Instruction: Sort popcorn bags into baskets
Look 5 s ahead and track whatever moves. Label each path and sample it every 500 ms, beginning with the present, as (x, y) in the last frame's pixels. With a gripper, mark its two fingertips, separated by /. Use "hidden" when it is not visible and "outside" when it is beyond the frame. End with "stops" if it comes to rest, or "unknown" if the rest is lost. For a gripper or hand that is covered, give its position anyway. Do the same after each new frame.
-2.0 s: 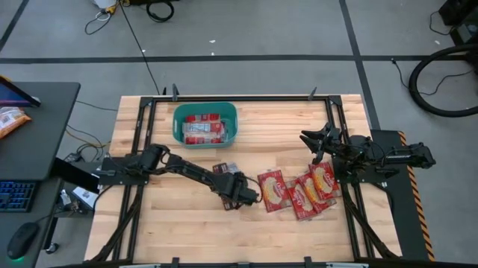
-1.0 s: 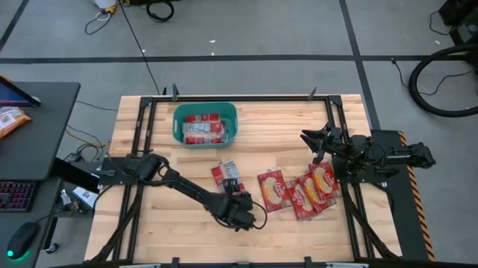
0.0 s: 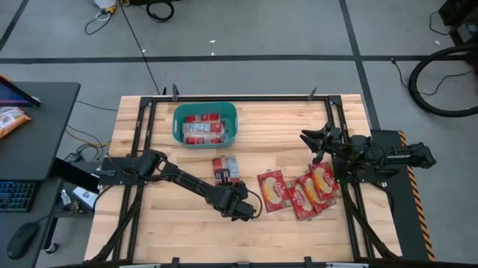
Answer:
red popcorn bag with white label: (226, 172) hidden (203, 132) (203, 125) (204, 129) stops
robot's left gripper: (228, 187)/(228, 187) (214, 165)/(214, 165) (204, 126)/(204, 126) (183, 110)/(183, 110) (209, 113)/(213, 115) (218, 134)/(221, 139) (214, 143)/(216, 150) (204, 153)/(205, 160) stops
robot's right gripper: (300, 135)/(301, 131) (300, 135)/(301, 131) (300, 135)/(301, 131) (300, 135)/(301, 131) (300, 135)/(301, 131) (300, 135)/(301, 131) (300, 135)/(301, 131) (305, 131)/(305, 127) (283, 148)/(284, 144) (273, 168)/(276, 164) (280, 175)/(284, 170)

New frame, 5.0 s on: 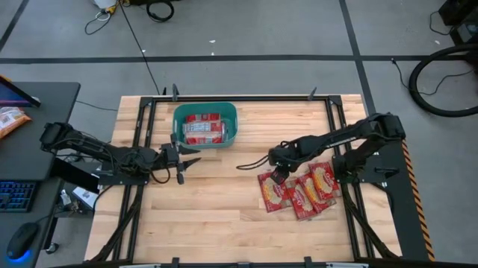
red popcorn bag: (274, 191) (274, 191) (273, 190) (251, 181) (229, 166) (230, 162) (231, 158) (232, 156) (232, 160) (227, 163) (226, 162)
robot's left gripper: (201, 151)/(202, 158) (201, 152)/(202, 158) (201, 152)/(202, 159) (202, 158)/(202, 165) (202, 158)/(203, 164) (208, 156)/(209, 169) (217, 153)/(219, 166) (220, 151)/(222, 161) (218, 149)/(222, 162) (221, 156)/(223, 169) (222, 161)/(223, 165)
robot's right gripper: (280, 175)/(284, 170) (275, 176)/(280, 172) (278, 173)/(278, 173) (251, 165)/(251, 165) (237, 153)/(237, 153) (237, 152)/(237, 152) (234, 151)/(234, 151) (234, 154)/(234, 154) (234, 157)/(234, 157) (231, 158)/(231, 158) (230, 160)/(230, 159)

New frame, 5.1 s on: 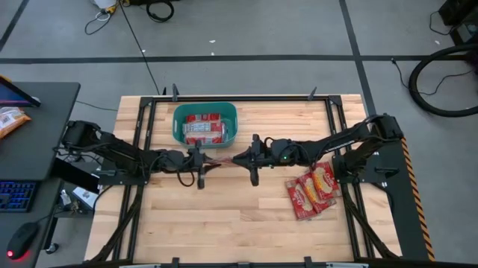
red popcorn bag: (226, 162) (211, 139) (205, 130) (203, 132) (201, 130) (206, 132) stops
robot's left gripper: (222, 162)/(222, 164) (211, 145)/(211, 147) (198, 128)/(199, 130) (196, 126)/(196, 128) (206, 123)/(205, 127) (215, 118)/(215, 126) (220, 146)/(220, 153) (225, 148)/(224, 155) (212, 150)/(212, 158) (210, 152)/(210, 159) (209, 155)/(208, 162)
robot's right gripper: (231, 161)/(232, 159) (248, 155)/(249, 150) (252, 153)/(254, 147) (255, 154)/(257, 149) (256, 161)/(258, 156) (260, 164)/(262, 158) (265, 160)/(266, 156) (272, 168)/(273, 164) (293, 181)/(297, 177) (300, 184)/(305, 179) (299, 184)/(303, 179)

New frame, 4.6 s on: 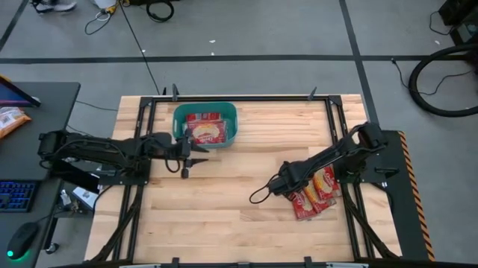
red popcorn bag: (302, 199) (302, 199) (287, 183) (262, 157) (246, 144) (232, 134) (218, 124) stops
red popcorn bag: (316, 191) (317, 190) (312, 193) (303, 197) stops
red popcorn bag: (325, 180) (325, 179) (324, 176) (322, 171) stops
robot's left gripper: (210, 152)/(210, 159) (209, 155)/(208, 162) (208, 155)/(208, 162) (205, 158)/(204, 166) (194, 156)/(193, 164) (194, 160)/(193, 166) (194, 160)/(193, 167) (194, 156)/(193, 163) stops
robot's right gripper: (300, 185)/(305, 179) (299, 184)/(304, 179) (295, 177)/(295, 176) (256, 153)/(256, 153) (218, 137)/(218, 136) (216, 111)/(216, 111) (214, 118)/(215, 113) (252, 149)/(254, 144) (299, 160)/(303, 156) (306, 162)/(313, 158) (307, 161)/(310, 159)

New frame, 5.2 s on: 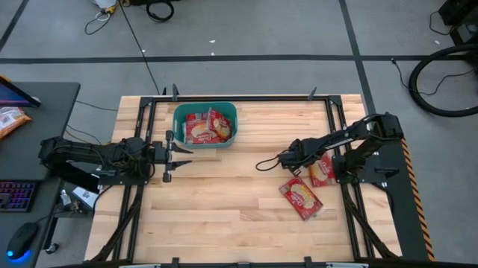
red popcorn bag: (301, 198) (301, 198) (301, 198) (301, 198) (301, 198) (301, 198) (301, 198) (302, 198) (294, 193) (279, 186) hidden
red popcorn bag: (321, 168) (282, 145) (229, 119) (216, 117) (218, 120) stops
robot's right gripper: (306, 159)/(307, 159) (267, 141)/(267, 141) (228, 120)/(228, 120) (219, 115)/(219, 113) (226, 142)/(228, 136) (268, 179)/(270, 173) (276, 191)/(279, 183) (281, 193)/(284, 184) (279, 188)/(279, 188) (250, 159)/(250, 159) (223, 126)/(223, 125)

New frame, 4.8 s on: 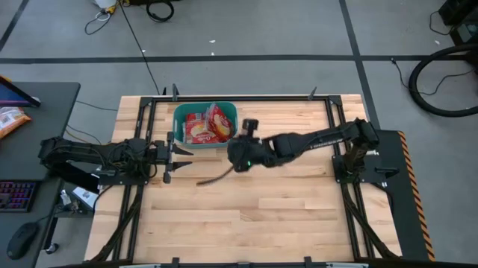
robot's left gripper: (194, 154)/(193, 162) (194, 154)/(193, 162) (194, 155)/(193, 163) (193, 153)/(193, 161) (188, 152)/(188, 160) (188, 154)/(187, 162) (188, 149)/(188, 157) (185, 147)/(185, 154) stops
robot's right gripper: (233, 138)/(233, 138) (214, 107)/(214, 107) (219, 102)/(219, 101) (226, 115)/(228, 110) (254, 124)/(256, 119) (270, 133)/(272, 129) (284, 134)/(286, 131) (292, 134)/(294, 131) stops

